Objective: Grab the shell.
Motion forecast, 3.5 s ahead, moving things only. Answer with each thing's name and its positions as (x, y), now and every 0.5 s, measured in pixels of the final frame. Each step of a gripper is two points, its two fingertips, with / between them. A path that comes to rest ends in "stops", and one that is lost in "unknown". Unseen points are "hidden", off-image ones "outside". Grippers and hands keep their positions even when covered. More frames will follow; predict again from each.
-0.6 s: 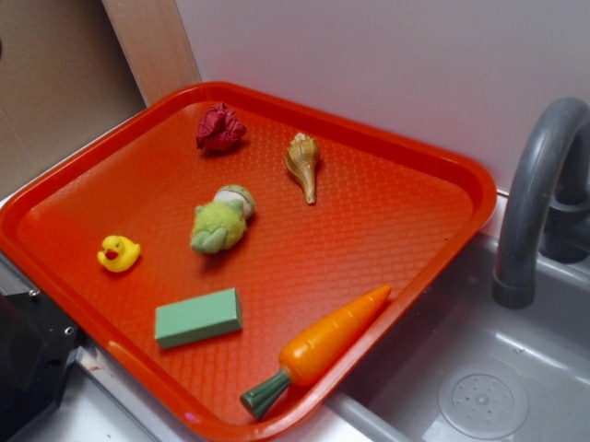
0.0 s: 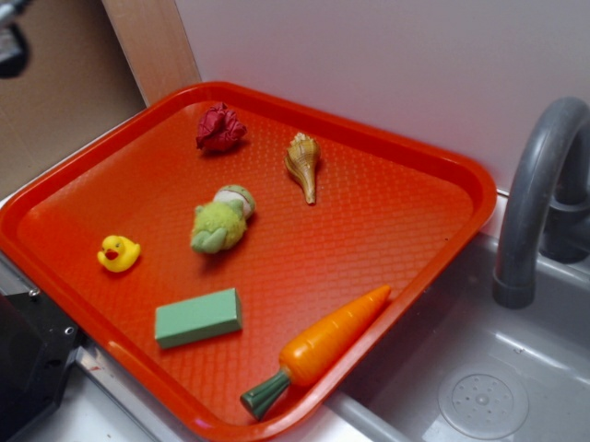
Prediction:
tan spiral seashell: (303, 163) (303, 163) (303, 163) (303, 163) (304, 163) (297, 146) (254, 66) (184, 13)
robot's right gripper: outside/(11, 66) (100, 51)/(171, 56) (214, 57)/(296, 48) (258, 99)/(330, 92) (269, 155)/(334, 150) (287, 168)/(337, 166) (242, 76)/(291, 89) (167, 3)/(206, 20)

